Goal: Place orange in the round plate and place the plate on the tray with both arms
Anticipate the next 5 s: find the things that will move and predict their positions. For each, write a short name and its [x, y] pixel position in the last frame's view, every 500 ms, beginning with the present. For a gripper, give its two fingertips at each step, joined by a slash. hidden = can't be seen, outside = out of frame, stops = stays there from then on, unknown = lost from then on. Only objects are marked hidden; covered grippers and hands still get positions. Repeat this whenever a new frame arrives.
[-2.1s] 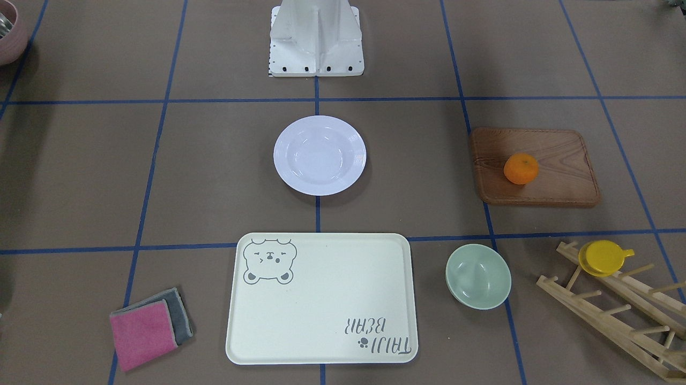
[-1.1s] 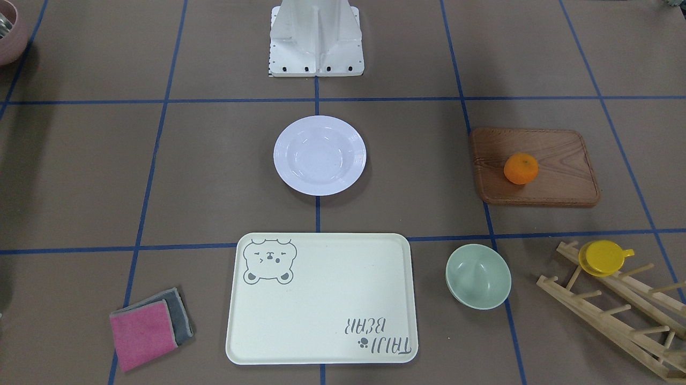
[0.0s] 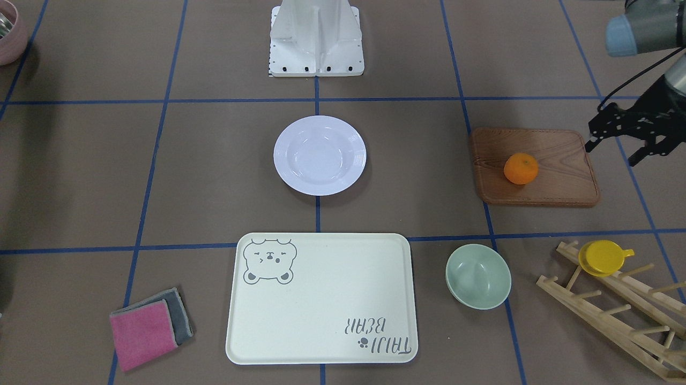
orange: [521, 169] [521, 169] [521, 169] [521, 169] [521, 169] [512, 163] [459, 153] [391, 147] [331, 153] [325, 155] [325, 156]
robot's left gripper: [629, 163]/[588, 150] [577, 168]/[538, 158] [549, 166]/[513, 157] [542, 174]/[507, 165] [538, 178]/[503, 169] [526, 174]/[499, 166] [484, 163]/[454, 157] [400, 153]/[369, 150] [343, 160]/[313, 159] [336, 162]/[307, 161] [347, 151]/[309, 148]
robot's right gripper: outside outside outside outside outside outside outside outside [50, 154]/[5, 166] [96, 151]/[54, 163] [136, 147]/[97, 156]

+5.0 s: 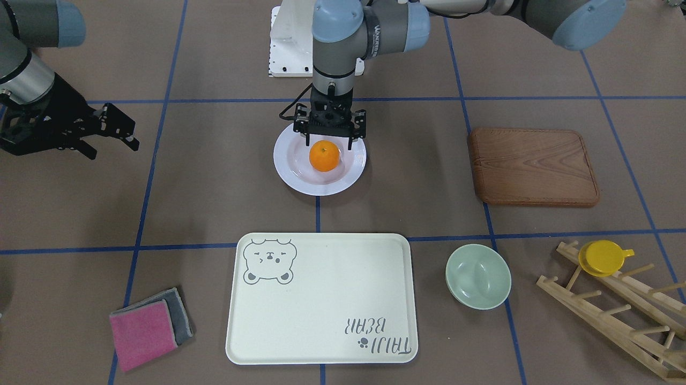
orange: [325, 156] [325, 156] [325, 156] [325, 156] [325, 156] [325, 156] [327, 159] [330, 165] [328, 177] [326, 188] [333, 248]
white round plate: [319, 155] [319, 155] [319, 155] [319, 155] [319, 155] [319, 155] [323, 158] [327, 162] [325, 168] [324, 174] [331, 232]
robot's left gripper: [349, 151]/[311, 148] [450, 161]/[408, 153] [600, 177]/[552, 163] outside outside outside outside outside outside outside outside
robot's right gripper: [138, 148]/[99, 156] [210, 147]/[173, 149] [264, 130]/[234, 131] [285, 114]/[262, 116] [293, 117]/[274, 118] [295, 132]/[278, 132] [300, 149]/[286, 148] [300, 152]/[296, 152] [301, 149]/[299, 149] [294, 157]/[293, 157] [297, 212]/[296, 212]

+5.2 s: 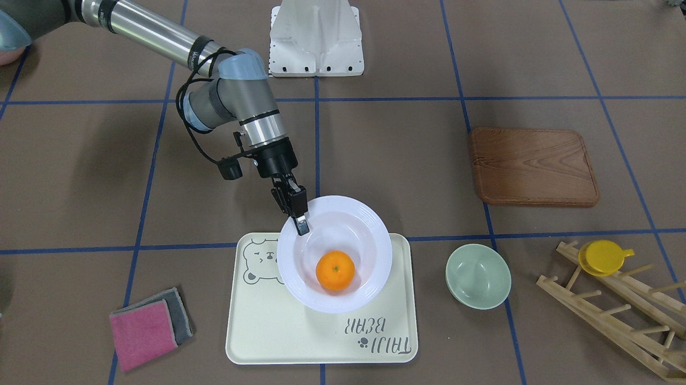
orange: [336, 271] [334, 277] [332, 284] [331, 290] stops
white round plate: [334, 253] [333, 262] [332, 270] [331, 276] stops
robot's right gripper: [304, 231]/[303, 230] [310, 260]/[308, 259] [310, 246]/[290, 241] [231, 218]/[188, 215] [58, 205]/[4, 217] outside outside outside stops

